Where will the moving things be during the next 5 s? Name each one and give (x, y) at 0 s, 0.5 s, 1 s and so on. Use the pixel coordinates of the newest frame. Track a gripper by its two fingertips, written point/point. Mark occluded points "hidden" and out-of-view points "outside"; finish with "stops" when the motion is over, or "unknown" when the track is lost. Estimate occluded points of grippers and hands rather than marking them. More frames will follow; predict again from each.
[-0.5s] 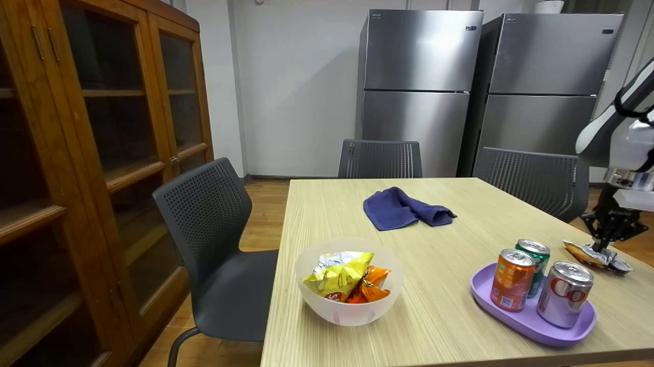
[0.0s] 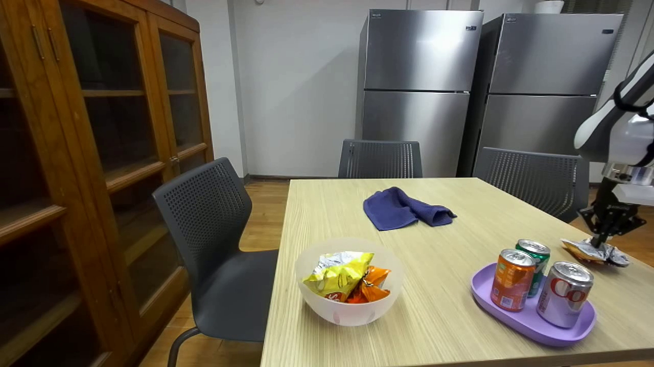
silver and orange snack bag: (596, 253) (580, 236) (565, 220) (546, 205) (515, 200) (485, 202) (455, 209) (426, 219) (401, 231) (384, 248) (368, 258)
gripper: (598, 247)/(597, 247) (596, 229)/(596, 229) (577, 211)/(577, 211) (544, 199)/(544, 199) (512, 191)/(511, 192) (479, 192)/(479, 192) (449, 198)/(449, 198) (418, 208)/(418, 208) (392, 218)/(392, 218) (376, 236)/(376, 236) (361, 244)/(361, 244)

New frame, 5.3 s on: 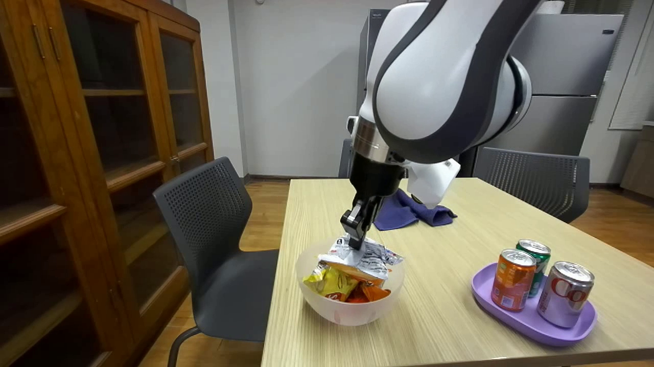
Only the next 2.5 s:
gripper: (354, 245)/(354, 245) (355, 246)/(351, 251) (360, 228)/(344, 247) (372, 204)/(350, 224) (404, 187)/(379, 202) (437, 168)/(411, 180)

